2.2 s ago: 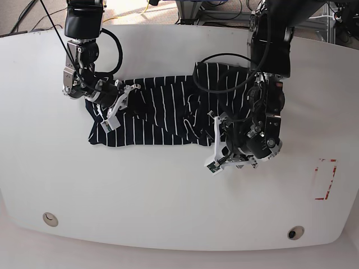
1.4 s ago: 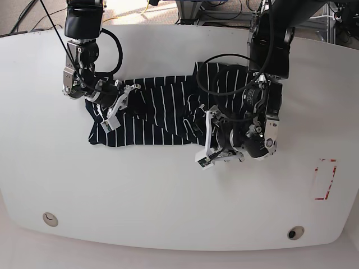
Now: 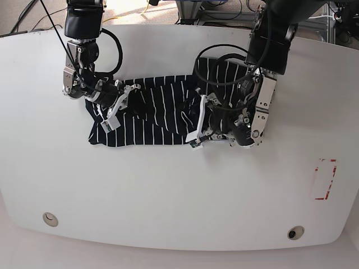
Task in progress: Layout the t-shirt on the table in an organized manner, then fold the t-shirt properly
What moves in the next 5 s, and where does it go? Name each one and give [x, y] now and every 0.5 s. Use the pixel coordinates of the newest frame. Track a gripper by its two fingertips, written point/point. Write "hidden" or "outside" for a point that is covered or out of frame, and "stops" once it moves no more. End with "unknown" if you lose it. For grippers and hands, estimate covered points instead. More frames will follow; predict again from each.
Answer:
robot's left gripper: [197, 123]/[190, 112] [195, 119]/[193, 116] [200, 139]/[198, 137] [200, 155]/[199, 153] [201, 147]/[199, 145] [200, 146]/[194, 137] [223, 179]/[209, 165] [255, 145]/[246, 137] [256, 127]/[252, 123] [265, 118]/[260, 115] [264, 119]/[260, 116]
robot's right gripper: [141, 107]/[141, 107] [141, 107]/[141, 107] [141, 107]/[141, 108] [141, 107]/[141, 108] [141, 107]/[141, 108] [141, 107]/[141, 108] [141, 107]/[141, 108] [141, 108]/[141, 108] [141, 108]/[141, 108] [140, 108]/[140, 109] [122, 127]/[103, 134]

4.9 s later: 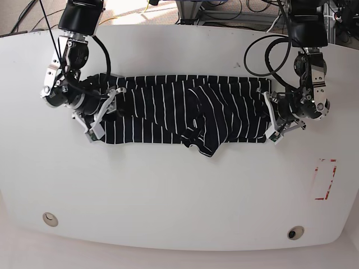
navy striped t-shirt: [180, 110] [180, 110] [180, 110] [177, 111] [171, 113] [158, 114] [135, 113] [139, 109] [143, 107] [144, 106] [146, 106]
robot's left gripper: [264, 119]/[260, 116] [265, 119]/[261, 116] [266, 119]/[261, 116] [264, 118]/[260, 115] [261, 118]/[257, 115] [229, 119]/[225, 115] [193, 112]/[190, 107] [180, 107]/[177, 102] stops
robot's right gripper: [126, 116]/[115, 121] [96, 123]/[73, 122] [96, 118]/[79, 111] [132, 122]/[117, 117] [127, 112]/[125, 111] [102, 123]/[100, 123] [103, 133]/[100, 134] [128, 131]/[125, 133] [143, 119]/[134, 126] [176, 99]/[155, 119] [175, 101]/[154, 122]

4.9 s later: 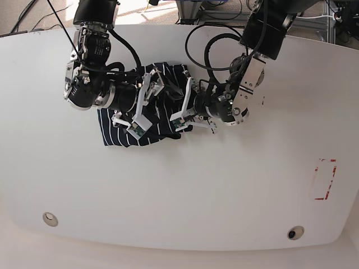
navy striped t-shirt: [146, 105] [147, 107] [148, 106] [149, 106] [150, 105] [155, 102] [158, 100] [159, 100] [165, 101] [178, 100] [179, 99]
robot's left gripper: [180, 108]/[177, 103] [199, 136]/[195, 131] [262, 175]/[257, 171] [269, 150]/[264, 147] [253, 133]/[248, 130] [244, 132]/[239, 129] [203, 127]/[199, 123] [171, 103]/[167, 98] [176, 103]/[173, 99] [202, 130]/[199, 126] [204, 150]/[200, 145]
robot's right gripper: [178, 98]/[157, 120] [152, 109]/[130, 128] [135, 123]/[111, 139] [149, 130]/[128, 146] [164, 119]/[157, 126] [183, 116]/[176, 123] [158, 144]/[137, 161] [138, 144]/[134, 147] [144, 120]/[141, 122] [157, 86]/[153, 90] [154, 103]/[149, 106]

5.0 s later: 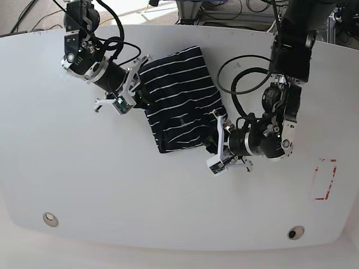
navy striped t-shirt: [179, 99] [179, 98] [181, 95] [190, 90] [190, 91] [190, 91] [190, 91] [190, 91] [225, 93] [271, 95] [315, 91]
robot's left gripper: [204, 150]/[200, 145] [203, 114]/[200, 109] [200, 104]/[197, 100] [221, 113]/[217, 109] [218, 109]/[215, 104] [211, 102]/[207, 98] [191, 120]/[187, 115] [148, 104]/[144, 99] [169, 100]/[164, 97] [243, 104]/[238, 101] [298, 104]/[294, 102]
robot's right gripper: [154, 103]/[149, 106] [157, 119]/[153, 123] [169, 100]/[165, 103] [174, 90]/[171, 93] [163, 104]/[159, 107] [155, 125]/[151, 128] [134, 143]/[130, 146] [107, 137]/[102, 140] [109, 123]/[104, 126] [113, 118]/[108, 121] [115, 113]/[110, 116]

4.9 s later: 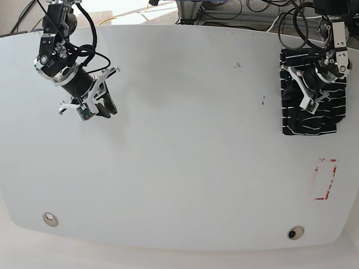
navy striped t-shirt: [313, 91] [325, 90] [333, 90] [338, 92] [345, 96] stops
robot's left gripper: [289, 104]/[285, 102] [305, 111]/[301, 109] [299, 97]/[295, 94] [308, 81]/[303, 79] [327, 87]/[323, 85] [325, 103]/[320, 101] [301, 127]/[296, 125] [289, 114]/[283, 112] [279, 67]/[273, 65] [286, 20]/[281, 18] outside
robot's right gripper: [114, 114]/[110, 117] [115, 114]/[110, 117] [114, 114]/[110, 117] [115, 114]/[110, 117] [115, 114]/[110, 117] [118, 114]/[114, 117] [133, 126]/[128, 129] [117, 99]/[112, 100] [110, 54]/[105, 55] [110, 3]/[105, 4] outside

